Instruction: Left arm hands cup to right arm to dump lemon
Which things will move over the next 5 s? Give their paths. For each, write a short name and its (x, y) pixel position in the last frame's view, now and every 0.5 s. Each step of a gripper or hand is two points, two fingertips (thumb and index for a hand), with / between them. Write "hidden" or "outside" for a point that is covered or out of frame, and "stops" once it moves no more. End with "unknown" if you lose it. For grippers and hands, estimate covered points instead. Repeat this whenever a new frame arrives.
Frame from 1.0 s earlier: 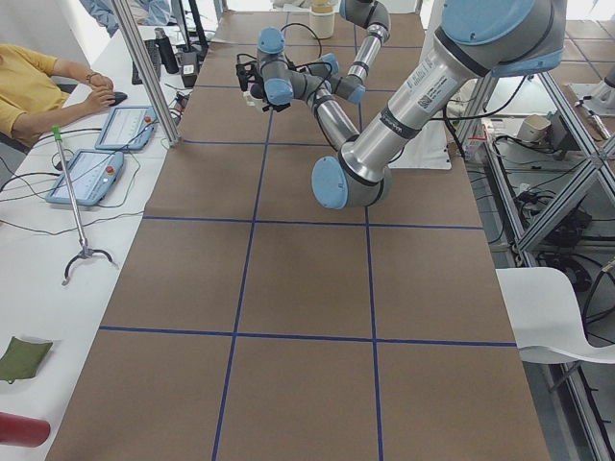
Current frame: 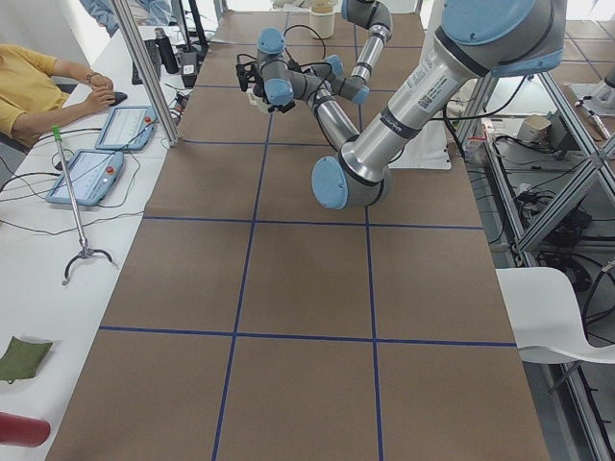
white cup: (260, 99) (260, 99) (260, 98) (259, 99) (258, 101) (257, 102) (251, 121) (251, 151) (261, 190) (271, 229) (277, 250)
robot's left gripper: (266, 101)/(265, 99) (265, 101)/(265, 100) (265, 101)/(265, 100) (265, 102)/(265, 101) (265, 102)/(265, 101) (262, 104)/(261, 103) (251, 120)/(251, 119) (245, 148)/(245, 147) (248, 188)/(248, 186) (264, 231)/(264, 230) (275, 254)/(275, 253)
robot's right gripper: (269, 112)/(260, 94) (270, 109)/(261, 91) (270, 108)/(262, 91) (270, 108)/(262, 90) (276, 105)/(268, 87) (285, 97)/(276, 80) (269, 82)/(263, 64) (248, 71)/(243, 55) (238, 54)/(235, 42) (242, 39)/(240, 28) (247, 19)/(244, 11)

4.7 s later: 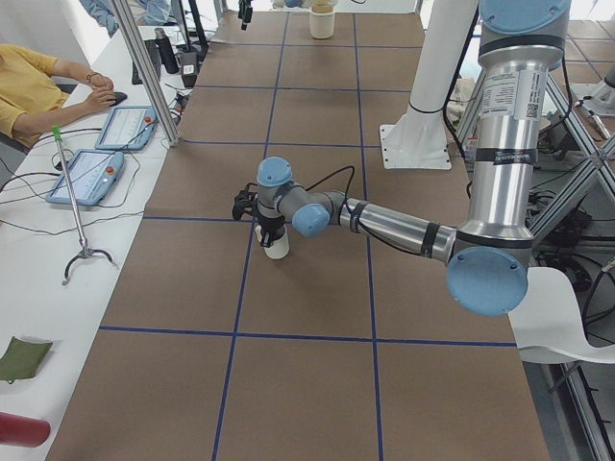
white cup: (275, 244) (279, 253) (283, 262) stops
hand on the left: (107, 91)/(115, 96) (107, 91)/(115, 96) (104, 90)/(113, 95) (69, 72)/(76, 73) (35, 55)/(39, 52) (1, 37)/(4, 32) (1, 37)/(3, 32) (1, 37)/(3, 32) (9, 60)/(12, 57) (23, 99)/(29, 103) (32, 115)/(39, 122)
robot's left gripper: (269, 243)/(269, 241) (276, 257)/(277, 256) (268, 269)/(275, 253) (247, 299)/(261, 271) (257, 328)/(269, 295) (258, 327)/(269, 293) (257, 333)/(268, 299) stops
robot's right gripper: (245, 32)/(242, 21) (247, 12)/(244, 5) (251, 5)/outside (265, 6)/outside (281, 13)/(280, 5) (283, 12)/(282, 4) (289, 10)/(287, 3) (294, 11)/(292, 3) (301, 14)/(299, 6) (306, 16)/(305, 7) (306, 15)/(305, 7)

